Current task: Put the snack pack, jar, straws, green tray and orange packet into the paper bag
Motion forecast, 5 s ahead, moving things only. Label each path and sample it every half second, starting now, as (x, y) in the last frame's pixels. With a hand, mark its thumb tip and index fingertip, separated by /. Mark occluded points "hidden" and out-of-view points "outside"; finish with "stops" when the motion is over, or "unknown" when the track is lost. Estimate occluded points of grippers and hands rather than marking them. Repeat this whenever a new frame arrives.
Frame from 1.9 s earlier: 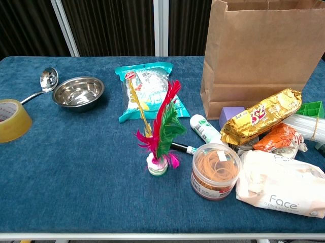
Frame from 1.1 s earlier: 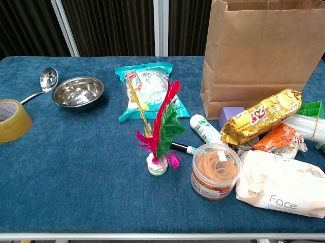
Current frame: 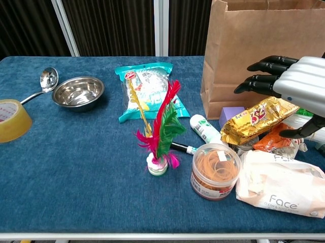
gold foil snack pack: (261, 116) (261, 116) (261, 116) (262, 108) (261, 87) hidden hidden hidden hidden (256, 11) hidden
black and silver robot hand: (279, 134)/(234, 92) (267, 135)/(232, 103) (260, 135)/(237, 113) (263, 125)/(242, 101) (263, 104)/(243, 70) outside outside outside outside outside outside

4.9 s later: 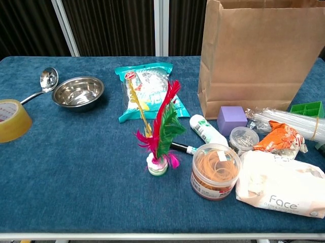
clear jar of rubber bands: (215, 172) (215, 172) (215, 172) (215, 172) (215, 172) (215, 172) (216, 172) (217, 172) (222, 126) hidden hidden
black and silver robot hand: outside outside (294, 111)/(255, 52) (279, 154)/(241, 101) (252, 180)/(209, 123) (241, 192)/(201, 138) (234, 194)/(196, 150) (229, 191)/(194, 152) (234, 150)/(199, 101) outside outside

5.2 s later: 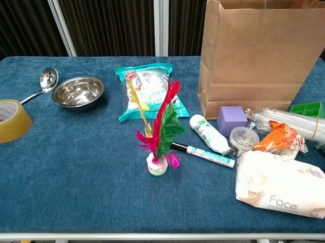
bundle of wrapped clear straws: (294, 125) (294, 125) (294, 125) (294, 125) (294, 125) (294, 125) (294, 125) (294, 125) (294, 125) (294, 125) (294, 118)

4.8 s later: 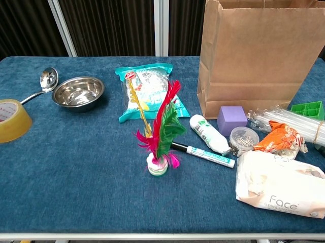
bundle of wrapped clear straws: (295, 126) (293, 106) (286, 77) (264, 27) hidden hidden (265, 3) (255, 3) (307, 5) stops

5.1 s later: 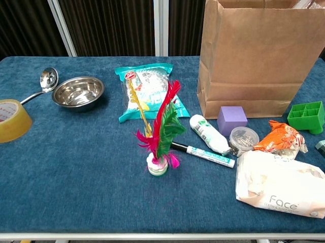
bundle of wrapped clear straws: (307, 5) (307, 5) (307, 5) (307, 5) (307, 5) (307, 5) (307, 5) (307, 5) (307, 5) (307, 5) (314, 5)
black and silver robot hand: outside outside outside (310, 124)/(313, 95) (305, 125)/(309, 102) (307, 121)/(313, 106) outside outside outside outside outside

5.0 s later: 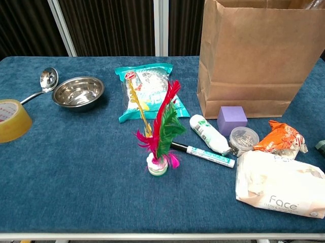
orange snack packet: (282, 141) (282, 141) (282, 141) (282, 141) (282, 141) (283, 141) (286, 142) (297, 105) (305, 77) hidden hidden
black and silver robot hand: outside outside outside outside (309, 141)/(278, 109) (296, 153)/(266, 125) (291, 157)/(272, 134) (300, 119)/(288, 92) (307, 91)/(299, 60) outside outside

